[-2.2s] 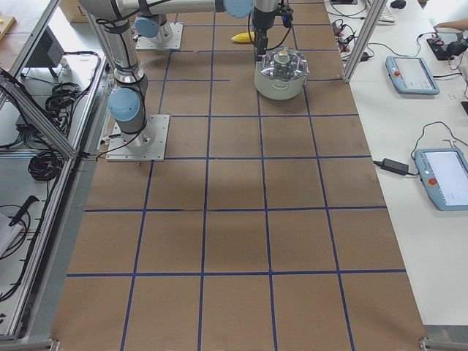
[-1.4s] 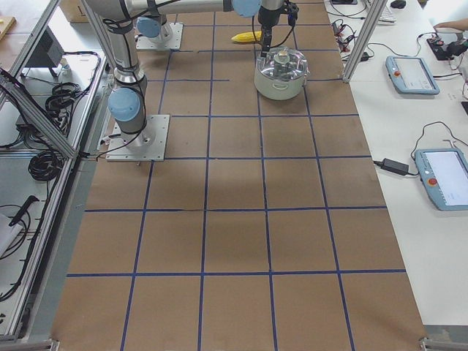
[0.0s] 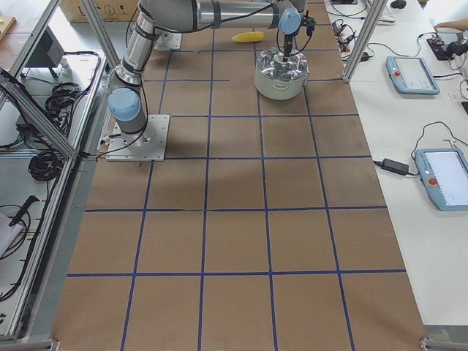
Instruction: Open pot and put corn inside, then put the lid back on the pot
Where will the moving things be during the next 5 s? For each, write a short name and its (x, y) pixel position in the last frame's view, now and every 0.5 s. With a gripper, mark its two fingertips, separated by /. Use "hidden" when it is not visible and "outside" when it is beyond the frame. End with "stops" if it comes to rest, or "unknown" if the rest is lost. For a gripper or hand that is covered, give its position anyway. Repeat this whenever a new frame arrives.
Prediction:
glass pot lid: (282, 63) (282, 61) (282, 60) (285, 61) (295, 72) (302, 89) (301, 97) stops
yellow corn cob: (248, 37) (248, 37) (248, 37) (248, 37) hidden hidden hidden hidden hidden (276, 60) (278, 63)
right gripper: (285, 61)/(284, 54) (286, 60)/(285, 53) (286, 58)/(286, 53) (289, 60)/(289, 55) (300, 71)/(299, 65) (308, 88)/(307, 81) (307, 96)/(306, 90) (305, 101)/(304, 94) stops
left gripper: outside outside outside (258, 39)/(257, 33) (259, 34)/(258, 29) (263, 36)/(262, 31) (272, 42)/(271, 37) (280, 46)/(280, 41) (284, 52)/(284, 47) (286, 60)/(285, 55) (286, 58)/(285, 52)

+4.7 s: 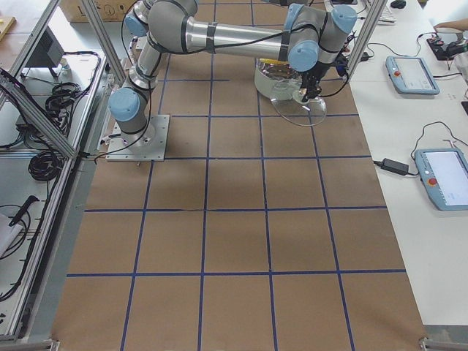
glass pot lid: (298, 102) (298, 99) (298, 96) (296, 88) (290, 70) (286, 59) (284, 55) (284, 59) (283, 61) stops
yellow corn cob: (276, 60) (278, 65) (280, 70) (282, 73) stops
right gripper: (304, 102)/(303, 95) (304, 98)/(303, 92) (304, 95)/(303, 89) (302, 87)/(301, 81) (295, 68)/(294, 62) (289, 56)/(288, 51) (286, 52)/(286, 47) (286, 56)/(285, 51) (285, 59)/(284, 53) (283, 61)/(282, 55) (284, 63)/(283, 56)
left gripper: (286, 62)/(285, 57) (286, 56)/(285, 50) (286, 49)/(286, 43) (287, 45)/(286, 38) outside outside outside outside outside outside outside

